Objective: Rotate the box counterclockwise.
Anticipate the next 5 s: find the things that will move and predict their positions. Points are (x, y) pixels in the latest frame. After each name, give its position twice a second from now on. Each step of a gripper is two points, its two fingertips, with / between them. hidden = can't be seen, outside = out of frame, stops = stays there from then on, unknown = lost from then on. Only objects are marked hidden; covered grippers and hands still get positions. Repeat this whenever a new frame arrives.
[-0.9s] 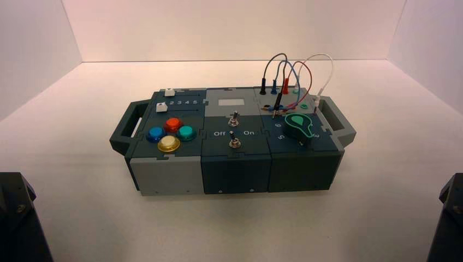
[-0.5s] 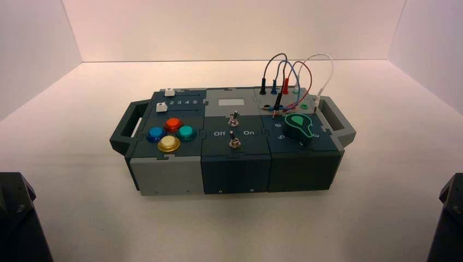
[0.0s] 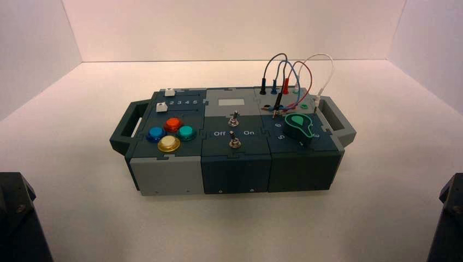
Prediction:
control box with buttons and wires: (234, 139) (234, 139) (234, 139) (234, 139) (234, 139) (234, 139) (234, 134) (235, 129) (233, 126) (230, 124) (231, 121)
robot's left gripper: outside (119, 5)/(120, 5) (161, 39)/(161, 39) (183, 69)/(183, 69) (185, 78)/(186, 78) (184, 85)/(184, 85) (185, 91)/(185, 91) (180, 96)/(180, 96) (178, 95)/(179, 95) (174, 98)/(174, 98) (169, 106)/(169, 106)
robot's right gripper: outside (348, 5)/(349, 5) (343, 60)/(343, 60) (324, 118)/(324, 118) (315, 163)/(315, 163) (302, 175)/(302, 175) (302, 179)/(302, 179) (311, 157)/(312, 157) (311, 137)/(312, 137) (308, 130)/(308, 130) (304, 116)/(304, 116)

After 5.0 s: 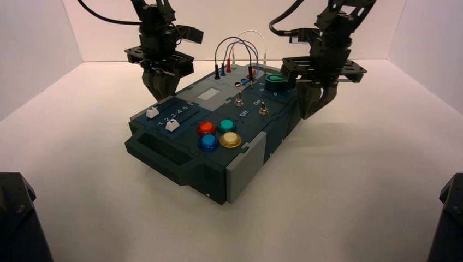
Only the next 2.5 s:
control box with buttons and wires: (231, 121) (234, 120) (237, 119) (240, 117) stops
robot's left gripper: (169, 106)/(169, 106) (172, 109)/(172, 109) (176, 112)/(176, 112) (175, 115)/(176, 116) (176, 119)/(176, 119) (163, 99)/(163, 99)
robot's right gripper: (304, 116)/(305, 116) (301, 108)/(301, 108) (299, 102)/(299, 102) (293, 94)/(293, 94) (291, 92)/(291, 92) (303, 93)/(303, 93)

